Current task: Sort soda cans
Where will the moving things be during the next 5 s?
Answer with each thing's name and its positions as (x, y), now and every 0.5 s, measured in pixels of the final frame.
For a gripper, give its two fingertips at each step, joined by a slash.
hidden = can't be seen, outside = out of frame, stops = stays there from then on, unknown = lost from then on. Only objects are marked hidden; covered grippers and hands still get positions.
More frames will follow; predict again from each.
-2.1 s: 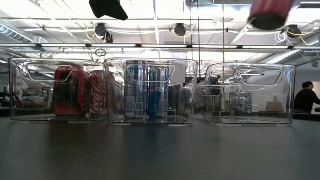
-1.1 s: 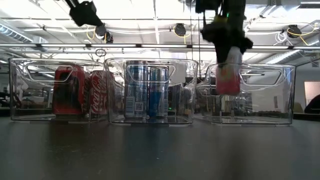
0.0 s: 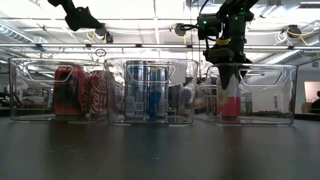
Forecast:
left gripper: (103, 26)/(90, 13) (99, 24)/(87, 12) (94, 23)/(84, 11) (91, 21)/(82, 10) (91, 21)/(82, 10) (90, 21)/(82, 9) (90, 21)/(82, 9) (90, 21)/(82, 9) (91, 19)/(82, 8) stops
right gripper: (224, 89)/(236, 87) (229, 69)/(242, 71) (235, 49)/(249, 56) (248, 30)/(264, 40) (291, 16)/(318, 26) outside outside outside outside outside outside

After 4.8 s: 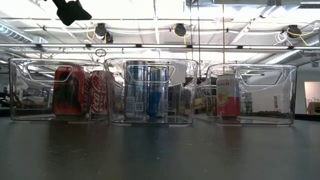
blue and silver slim can: hidden hidden hidden hidden hidden hidden hidden hidden (294, 10) (203, 10) (182, 43)
left gripper: (92, 17)/(82, 6) (91, 19)/(82, 7) (90, 20)/(81, 9) (86, 22)/(80, 11) stops

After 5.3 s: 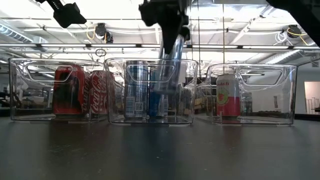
blue and silver slim can: (170, 63) (168, 76) (167, 89) (168, 90) (169, 90) (168, 90) stops
right gripper: (167, 54)/(176, 58) (166, 66)/(175, 68) (165, 78)/(174, 78) (165, 78)/(175, 78) (165, 78)/(176, 78) (165, 73)/(176, 75) (166, 61)/(177, 67) (194, 28)/(205, 37) (238, 0)/(249, 8) outside outside

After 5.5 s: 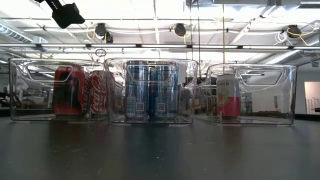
red Coca-Cola can: hidden hidden hidden hidden hidden hidden hidden (318, 71) (245, 65) (188, 69) (183, 76)
right gripper: outside outside outside outside outside outside outside (319, 31)/(299, 49) (243, 28)/(239, 43) (178, 31)/(194, 44) (171, 36)/(190, 48)

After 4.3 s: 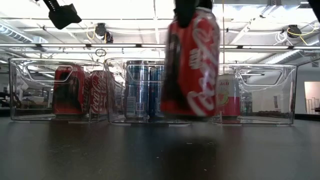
red Coca-Cola can: (191, 65) (183, 75) stops
left gripper: (82, 21)/(76, 11) (81, 20)/(75, 10) (81, 20)/(75, 10) (81, 20)/(75, 10) (81, 20)/(75, 10) (86, 23)/(78, 12) (98, 23)/(83, 10) (108, 22)/(103, 1) (119, 9)/(116, 0) outside outside
right gripper: (183, 27)/(197, 42) (171, 37)/(190, 48) (171, 34)/(189, 48) (172, 34)/(189, 48) (169, 0)/(184, 36) outside outside outside outside (281, 0)/(270, 10) (296, 0)/(284, 2)

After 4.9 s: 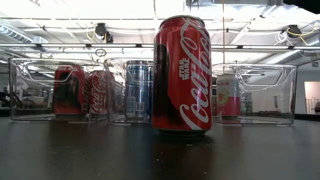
red Coca-Cola can: (182, 76) (182, 76) (182, 76) (182, 76) (182, 76) (180, 73) (169, 47) (157, 21) (124, 11) (80, 26) (89, 42)
left gripper: outside outside (172, 35)/(202, 11) (170, 45)/(201, 26) (168, 56)/(200, 42) (167, 66)/(202, 59) outside outside outside (77, 17)/(90, 20) (85, 34)/(99, 33)
right gripper: (295, 0)/(283, 2) (299, 0)/(287, 1) (301, 0)/(289, 0) (301, 0)/(289, 0) (301, 0)/(289, 0) (301, 0)/(289, 0) (301, 0)/(289, 0) (301, 0)/(289, 0) (301, 0)/(289, 0) (293, 0)/(281, 3) (280, 0)/(266, 11)

